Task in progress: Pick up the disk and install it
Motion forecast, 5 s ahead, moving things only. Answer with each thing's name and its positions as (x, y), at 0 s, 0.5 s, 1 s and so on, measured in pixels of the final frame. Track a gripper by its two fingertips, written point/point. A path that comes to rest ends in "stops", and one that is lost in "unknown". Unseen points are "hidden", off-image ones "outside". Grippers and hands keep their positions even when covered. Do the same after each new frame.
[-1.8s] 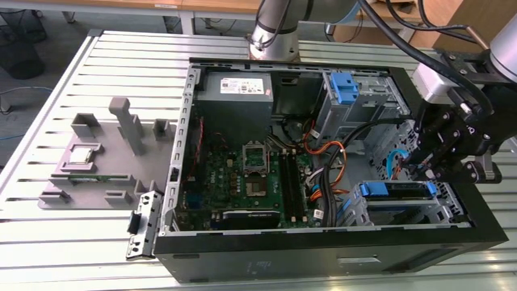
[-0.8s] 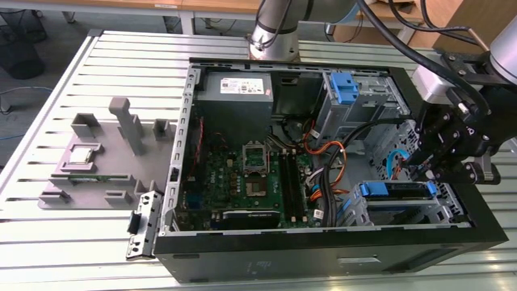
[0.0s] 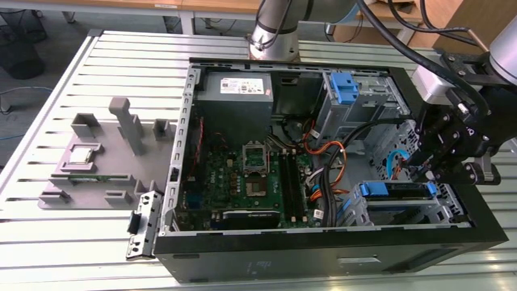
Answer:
gripper: (412, 164)/(417, 179) (412, 166)/(417, 177) (413, 167)/(416, 176) (414, 170)/(415, 174) (414, 170)/(415, 174) (414, 171)/(415, 174) (412, 172)/(413, 175) (411, 173)/(413, 176) (410, 173)/(411, 177) stops

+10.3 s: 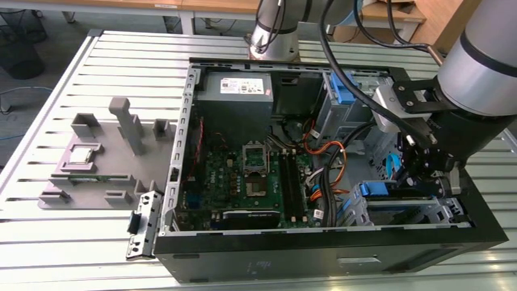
gripper: (401, 179)/(402, 183) (400, 179)/(402, 183) (400, 177)/(403, 186) (401, 176)/(404, 185) (404, 172)/(408, 181) (406, 170)/(410, 178) (406, 170)/(410, 178) (399, 170)/(403, 179) (394, 171)/(397, 179) (395, 171)/(398, 179) (400, 171)/(403, 179)

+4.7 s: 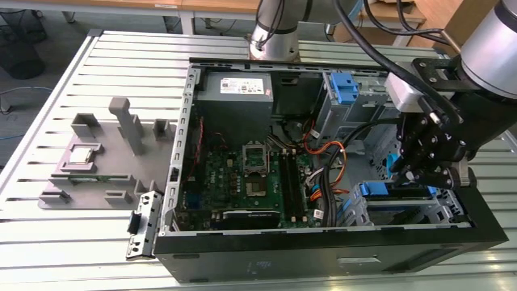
gripper: (396, 171)/(400, 179) (402, 170)/(405, 179) (405, 170)/(408, 179) (406, 170)/(409, 178) (407, 170)/(410, 178) (407, 169)/(410, 178) stops

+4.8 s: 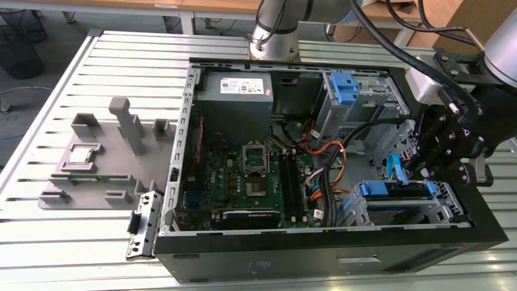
gripper: (411, 168)/(414, 177) (411, 168)/(414, 177) (413, 166)/(416, 174) (413, 165)/(416, 174) (415, 164)/(418, 172) (419, 162)/(422, 170) (419, 159)/(422, 167) (421, 158)/(424, 166) (423, 157)/(426, 165) stops

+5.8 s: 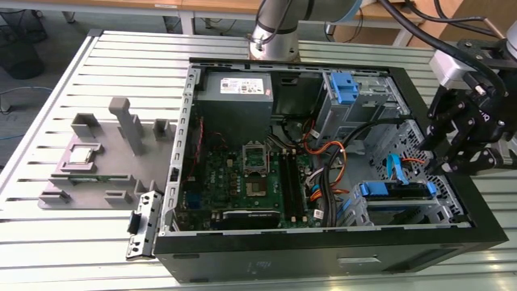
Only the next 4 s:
gripper: (425, 149)/(434, 172) (428, 149)/(437, 171) (428, 150)/(437, 172) (427, 152)/(436, 174) (427, 153)/(436, 176) (428, 156)/(438, 179) (428, 157)/(438, 179) (428, 157)/(437, 179) (429, 161)/(435, 175)

